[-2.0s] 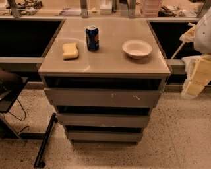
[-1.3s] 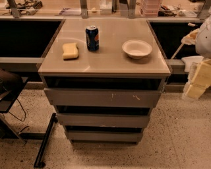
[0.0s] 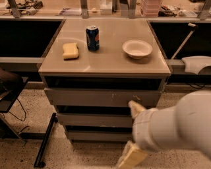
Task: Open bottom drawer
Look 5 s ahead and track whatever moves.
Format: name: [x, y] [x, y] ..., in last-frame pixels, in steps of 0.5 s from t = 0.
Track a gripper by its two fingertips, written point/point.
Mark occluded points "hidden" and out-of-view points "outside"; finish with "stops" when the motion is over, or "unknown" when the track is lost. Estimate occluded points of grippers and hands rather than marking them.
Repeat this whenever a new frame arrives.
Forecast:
robot gripper: [130, 102]/[117, 168] [125, 112]/[113, 168] [129, 113]/[115, 168] [145, 124]/[132, 168] [150, 127]/[137, 167] [153, 128]/[139, 166] [155, 130]/[141, 168] [171, 143]/[163, 168] [176, 149]/[172, 168] [171, 149]/[172, 168] [160, 148]/[164, 168]

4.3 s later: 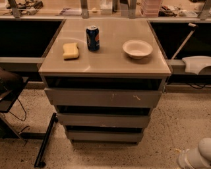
robot gripper: [175, 149]/[174, 168] [164, 148]/[166, 168] [152, 147]/[159, 168] [144, 146]/[150, 168] [140, 145]/[140, 168] [138, 141]/[138, 168] [133, 135]/[129, 166] [132, 130]/[125, 159] [130, 129]/[121, 156] [126, 127]/[113, 150] [124, 127]/[110, 148]

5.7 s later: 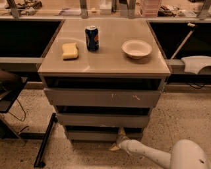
grey drawer: [104, 134] [104, 134] [104, 134] [104, 134] [104, 134] [104, 135] [104, 135] [104, 136] [104, 137] stops
robot gripper: [121, 126]/[109, 149] [120, 127]/[110, 145] [117, 128]/[111, 139] [117, 128]/[112, 138] [116, 129]/[112, 138] [116, 130]/[111, 139] [115, 131]/[111, 139] [114, 133]/[111, 141] [115, 135]/[111, 143] [114, 136]/[111, 145] [114, 138]/[110, 146]

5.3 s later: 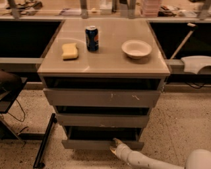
robot gripper: [113, 139]/[110, 147] [114, 139]/[111, 148] [114, 141]/[111, 150] [114, 144]/[111, 152] [115, 144]/[111, 152] [116, 142]/[111, 151] [122, 132]/[110, 158] [120, 134]/[110, 155] [117, 136]/[111, 151] [116, 138]/[111, 148] [115, 140]/[111, 149]

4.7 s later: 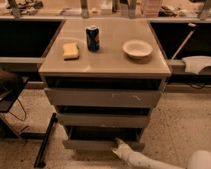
grey drawer: [104, 139] [104, 140] [103, 141] [104, 141] [103, 143] [103, 144] [104, 144] [104, 145] [104, 145] [103, 146] [103, 147]
robot gripper: [116, 139]/[111, 148] [115, 141]/[111, 149] [114, 143]/[110, 152] [114, 145]/[110, 153] [113, 147]/[108, 155] [112, 148]/[108, 157] [112, 151]/[108, 159] [112, 152]/[107, 159] [111, 152]/[107, 160] [110, 154]/[106, 162] [108, 157]/[105, 163]

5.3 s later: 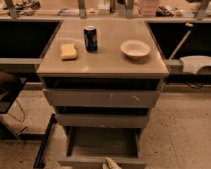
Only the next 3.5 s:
robot gripper: [106, 158]/[104, 164] [107, 159]/[104, 165] [107, 160]/[105, 166] [107, 161]/[105, 166] [107, 161]/[105, 166] [107, 161]/[104, 167] [111, 157]/[104, 168] [115, 153]/[104, 168]

